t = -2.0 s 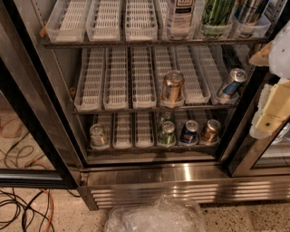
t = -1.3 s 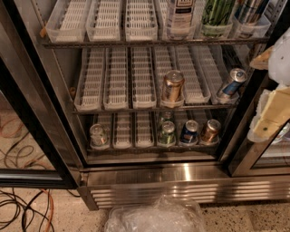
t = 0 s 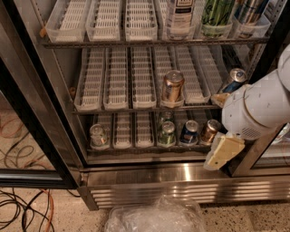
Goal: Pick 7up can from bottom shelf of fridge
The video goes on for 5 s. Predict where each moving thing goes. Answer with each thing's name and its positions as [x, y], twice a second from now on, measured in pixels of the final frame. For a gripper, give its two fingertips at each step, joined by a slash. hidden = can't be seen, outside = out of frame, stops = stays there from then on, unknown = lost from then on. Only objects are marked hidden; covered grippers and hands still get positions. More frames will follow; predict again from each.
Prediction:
robot gripper: [207, 168]/[211, 98] [205, 169]/[210, 100] [199, 173]/[208, 107] [181, 177]/[196, 116] [161, 182]/[184, 125] [146, 184]/[175, 132] [141, 181]/[174, 134] [138, 182]/[171, 136] [135, 184]/[168, 139] [124, 187]/[157, 143] [114, 190]/[146, 148]

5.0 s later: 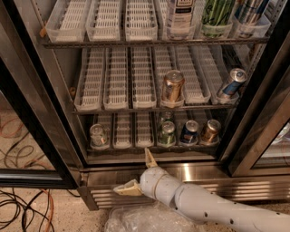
robot gripper: [114, 190]/[146, 148] [109, 192]/[142, 151] [97, 197]/[135, 159] [95, 197]/[133, 160] [93, 197]/[132, 162] [92, 196]/[131, 163] [91, 193]/[130, 160] [86, 188]/[126, 155] [83, 187]/[125, 153] [82, 182]/[124, 151] [81, 180]/[123, 150]

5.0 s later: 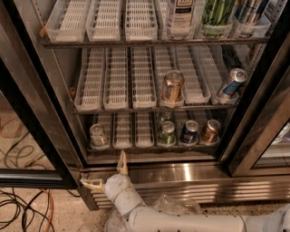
robot gripper: [81, 180]/[123, 150] [83, 174]/[117, 152] [86, 172]/[115, 152] [86, 172]/[115, 152] [82, 175]/[117, 151] [86, 170]/[112, 151] [87, 166]/[111, 150] [85, 163]/[113, 143] [84, 145]/[109, 131] [84, 144]/[108, 130] [87, 140]/[106, 130]

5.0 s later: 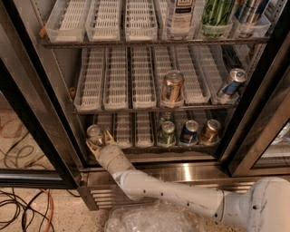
silver-green 7up can: [96, 136] [96, 136] [96, 135] [96, 134] [94, 130] [94, 133] [92, 136] [94, 138] [97, 141] [100, 144] [104, 147]
robot gripper: [87, 140]/[106, 130] [87, 140]/[106, 130] [86, 139]/[106, 129] [86, 137]/[106, 127] [84, 135]/[105, 124] [83, 137]/[103, 124] [82, 142]/[100, 127] [83, 145]/[101, 128] [86, 148]/[106, 131] [90, 151]/[109, 135] [93, 154]/[113, 138]

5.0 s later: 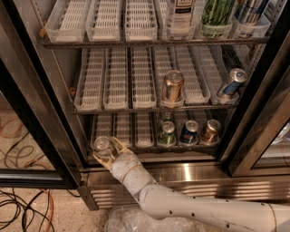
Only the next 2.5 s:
silver-green 7up can: [104, 147] [108, 149] [112, 151] [116, 155] [118, 159] [120, 162]
robot gripper: [93, 154]/[113, 138] [97, 156]/[118, 140] [100, 158]/[122, 141] [104, 162]/[127, 144] [106, 167]/[129, 148] [107, 170]/[130, 151]

